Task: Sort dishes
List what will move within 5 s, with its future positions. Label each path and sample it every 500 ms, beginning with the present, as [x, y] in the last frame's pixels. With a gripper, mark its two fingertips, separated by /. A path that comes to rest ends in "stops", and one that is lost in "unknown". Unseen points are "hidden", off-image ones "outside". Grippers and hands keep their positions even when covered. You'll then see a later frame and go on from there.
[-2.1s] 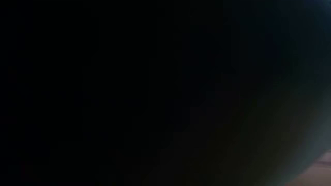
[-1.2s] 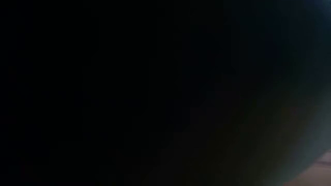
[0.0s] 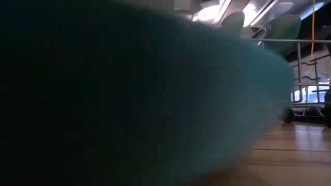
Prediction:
large green plate: [114, 88] [109, 54] [70, 39] [75, 35] [87, 36] [97, 38] [102, 38] [106, 37] [111, 35] [116, 34] [122, 31]

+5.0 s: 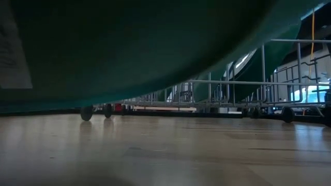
large green plate: [122, 31] [134, 23] [134, 10] hidden hidden hidden hidden hidden hidden hidden hidden

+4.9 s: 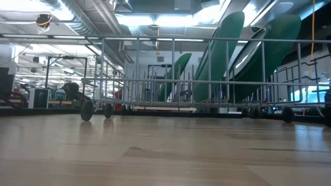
large green plate: hidden hidden hidden [181, 3] [162, 7] [157, 9] [155, 10] [152, 8] [150, 8] [147, 13] [146, 18]

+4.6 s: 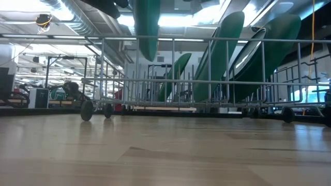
large green plate: [146, 14] [146, 19] [145, 23] [145, 24] [144, 23] stops

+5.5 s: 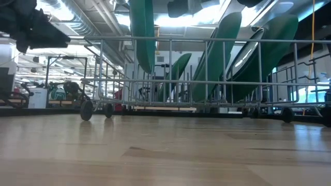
large green plate: [142, 25] [143, 27] [144, 27] [144, 27] [145, 27] [144, 27] [148, 31] [154, 37] [157, 47] [163, 55] [162, 55]
left gripper: [70, 39]/[68, 46] [63, 55]/[60, 59] [61, 58]/[58, 62] stops
right gripper: outside outside outside outside outside outside [156, 0]/[159, 3] [160, 3]/[162, 6] [170, 5]/[172, 9] [183, 13]/[185, 16] [181, 10]/[183, 14]

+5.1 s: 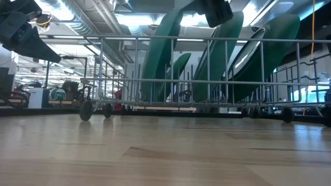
left gripper: [61, 58]/[58, 62] [61, 58]/[58, 62] [61, 58]/[58, 62] [61, 58]/[58, 62] [61, 60]/[58, 63] [71, 45]/[67, 51] [96, 19]/[95, 29] [118, 14]/[120, 25] [107, 30]/[111, 39] [96, 38]/[102, 50] [92, 46]/[99, 59]
right gripper: [179, 9]/[182, 12] outside outside outside outside outside outside [278, 6]/[281, 9] stops

